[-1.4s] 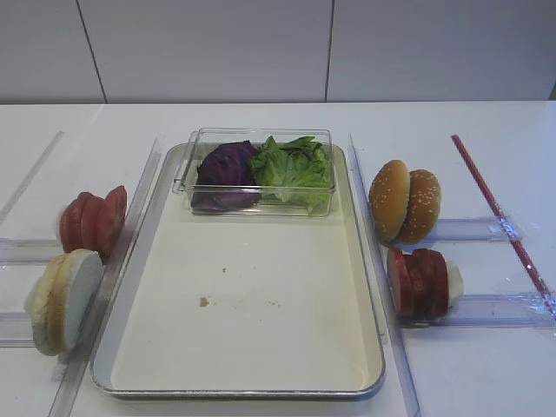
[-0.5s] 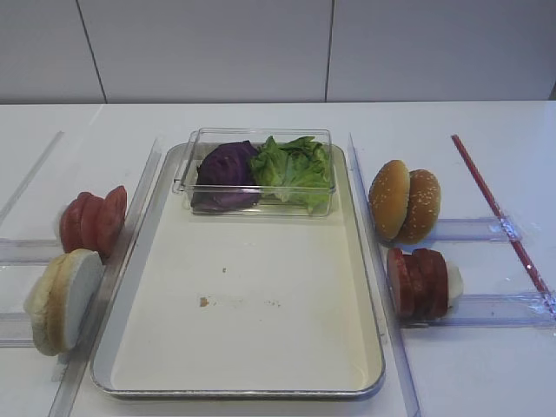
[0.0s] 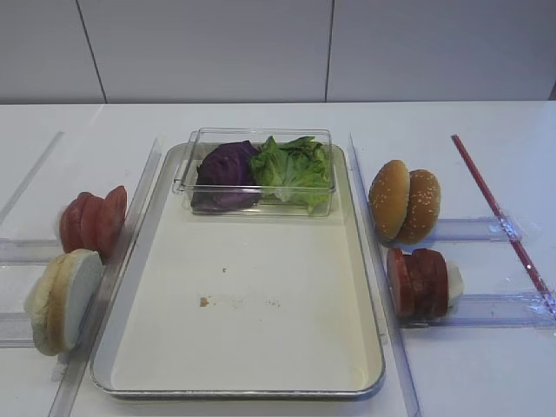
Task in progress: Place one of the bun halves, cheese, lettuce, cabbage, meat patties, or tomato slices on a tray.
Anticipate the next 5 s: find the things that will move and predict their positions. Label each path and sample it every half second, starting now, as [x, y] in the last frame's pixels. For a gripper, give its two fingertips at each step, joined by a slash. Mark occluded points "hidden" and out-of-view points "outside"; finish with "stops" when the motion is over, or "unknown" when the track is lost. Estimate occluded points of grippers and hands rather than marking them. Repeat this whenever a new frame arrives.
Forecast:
robot's left gripper: outside outside outside outside outside outside outside/[47, 200] [45, 208]/[99, 214] [59, 219]/[112, 223] [65, 231]/[117, 234] [63, 252]/[115, 256]

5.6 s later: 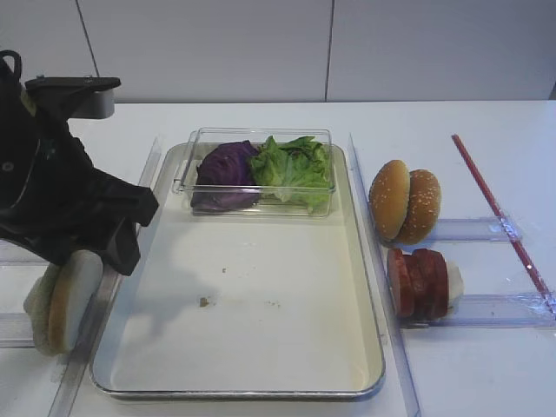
white bun half: [76, 301] [77, 302] [73, 303] [73, 304] [74, 304] [70, 304] [73, 295] [91, 272] [128, 252] [189, 236] [246, 241]
white bun half: [55, 304] [54, 306] [45, 309] [42, 310] [42, 310] [43, 310] [49, 309] [63, 306] [82, 302] stops
robot's left gripper: [72, 256]/[124, 260] [75, 268]/[127, 271] [61, 271]/[116, 277] [60, 276]/[113, 282] [63, 297]/[108, 304] [65, 298]/[88, 303] [65, 300]/[79, 303] [81, 260]/[95, 262] [118, 244]/[130, 246] [190, 226]/[201, 226] [238, 238]/[249, 236]

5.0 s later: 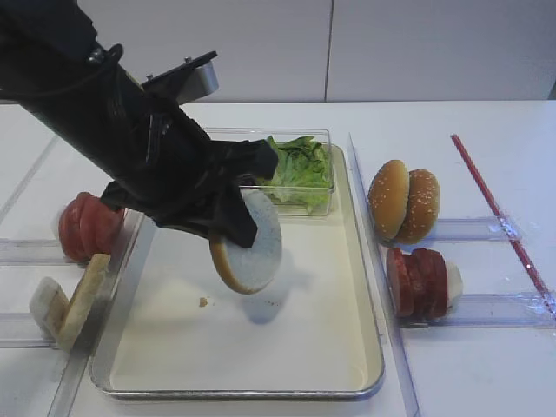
white bun half: [246, 241] [259, 242] [261, 268] [261, 274] [259, 277] [257, 280] [263, 274] [264, 282] stops
robot's left gripper: [238, 238]/[249, 236] [250, 238]/[259, 233] [256, 269]/[263, 264] [254, 273]/[262, 269] [247, 276]/[267, 266] [236, 278]/[267, 260] [236, 259]/[267, 242] [213, 249]/[246, 239] [138, 213]/[175, 215] [23, 178]/[70, 186] outside

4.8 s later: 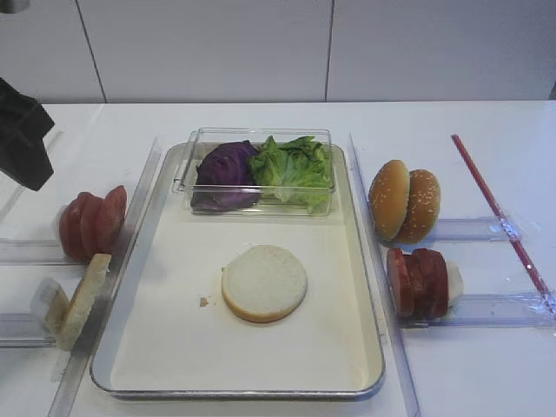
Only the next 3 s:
robot's left gripper: outside/[32, 172] outside outside outside stops

